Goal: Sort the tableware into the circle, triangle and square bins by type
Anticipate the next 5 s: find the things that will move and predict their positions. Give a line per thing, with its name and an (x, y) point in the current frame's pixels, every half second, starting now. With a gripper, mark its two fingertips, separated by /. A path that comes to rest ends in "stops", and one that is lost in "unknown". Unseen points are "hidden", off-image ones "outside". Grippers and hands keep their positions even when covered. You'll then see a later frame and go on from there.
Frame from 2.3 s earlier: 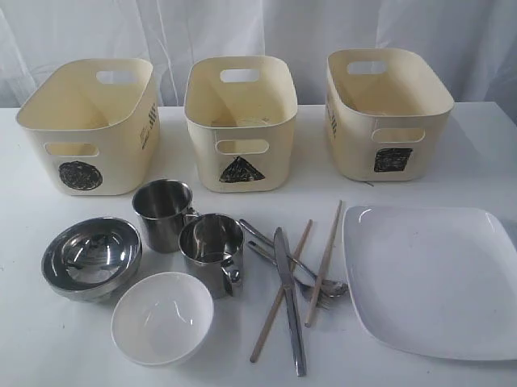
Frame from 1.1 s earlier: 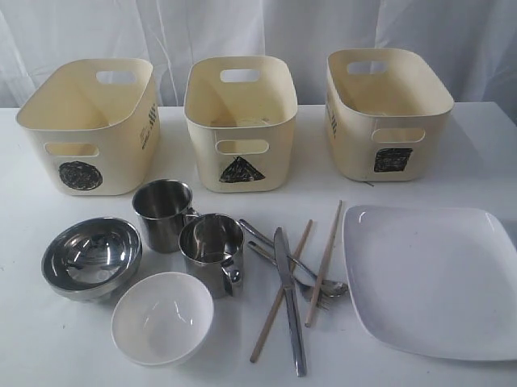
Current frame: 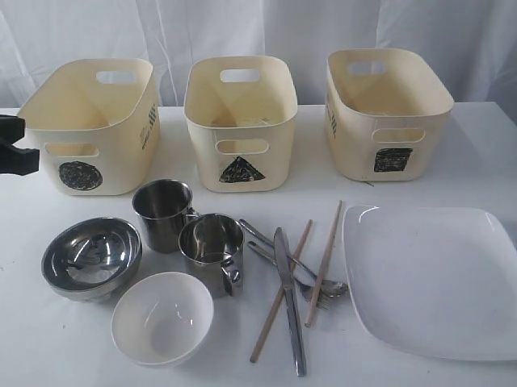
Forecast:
robot's left gripper: (18, 125)/(26, 126) (38, 130)/(45, 131) (3, 106)/(10, 106) outside/(1, 108) outside outside/(38, 235) (6, 225)/(62, 222) (6, 229)/(61, 229) (23, 239)/(74, 241) (40, 244)/(88, 248) (49, 255)/(94, 259)

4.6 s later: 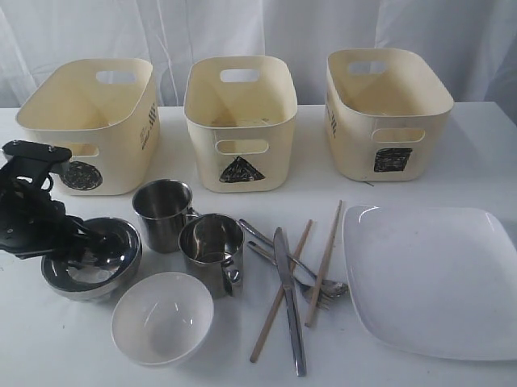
steel bowl: (92, 259) (92, 259) (70, 216) (55, 148) (48, 42) (85, 81) (85, 137) stops
robot's left gripper: (43, 245)/(90, 249) (54, 257)/(89, 260) (61, 241)/(73, 241) (9, 94)/(22, 98) (9, 18)/(21, 20) (54, 63)/(64, 65) (40, 60)/(72, 64) (94, 106)/(125, 110) (105, 162)/(136, 167) (123, 179)/(156, 183) (131, 188)/(163, 192)

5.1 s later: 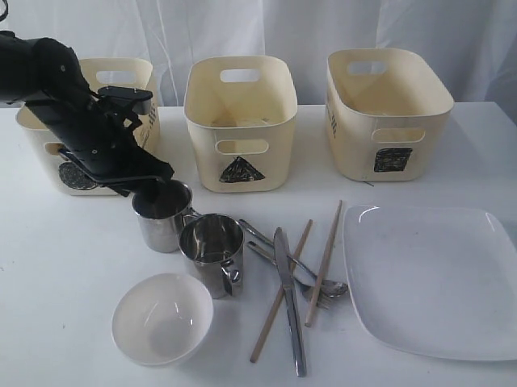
steel mug with wire handle: (164, 215) (164, 216) (161, 205) (148, 150) (120, 127) (93, 105) (89, 109) (89, 117) stops
steel mug with solid handle: (212, 255) (213, 258) (219, 268) stops
robot's left gripper: (132, 190)/(164, 194) (142, 200)/(162, 202) (146, 193)/(152, 194) (125, 114)/(131, 116) outside (65, 79)/(71, 80) (71, 94)/(78, 95) (57, 87)/(85, 92) (73, 33)/(102, 39) (152, 154)/(180, 167) (197, 202)/(225, 215)

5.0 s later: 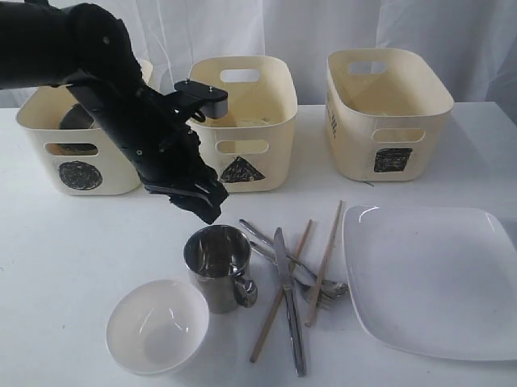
steel mug with wire handle: (88, 121) (88, 121) (88, 121) (88, 121) (88, 121) (88, 121) (88, 121) (87, 129) (86, 134) hidden hidden
steel mug with solid handle: (219, 268) (219, 268) (222, 272) (227, 240) (130, 96) (59, 30) (86, 62) (101, 99) (101, 120) stops
robot's left gripper: (197, 202)/(225, 215) (200, 232)/(227, 244) (207, 243)/(220, 249) (214, 213)/(218, 215) (100, 42)/(106, 47) outside (78, 52)/(84, 55) (55, 42)/(90, 54) (47, 38)/(84, 43) (79, 215)/(113, 223) (115, 261)/(147, 270)

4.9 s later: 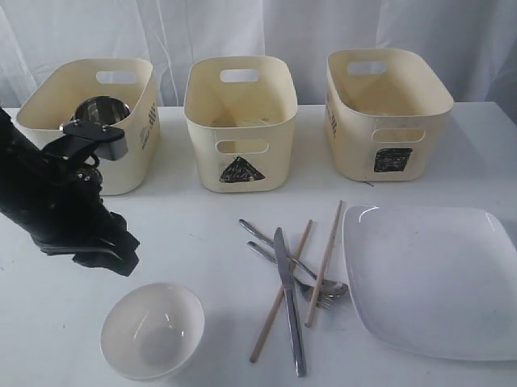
white bowl: (153, 331) (153, 331) (153, 328) (153, 327) (157, 328) (157, 328) (157, 328) (157, 328) (157, 328) (160, 336) (138, 201)
robot's left gripper: (108, 255)/(141, 264) (116, 284)/(148, 293) (128, 302)/(160, 309) (128, 305)/(160, 313) (139, 279)/(170, 286) (107, 269)/(140, 284) (111, 285)/(153, 302) (130, 301)/(170, 315) (132, 318)/(170, 331) (142, 323)/(147, 325) (127, 177)/(132, 179)

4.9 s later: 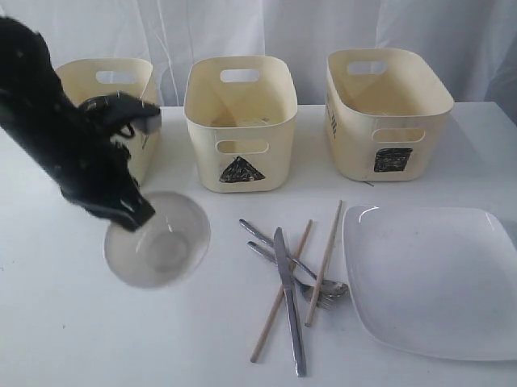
white bowl: (157, 239) (65, 47) (68, 50) (101, 83) (118, 101) stops
robot's left gripper: (140, 226)/(145, 228) (29, 19)/(36, 22) (37, 31)/(43, 33) (36, 50)/(61, 56) (12, 34)/(47, 36) outside outside stops

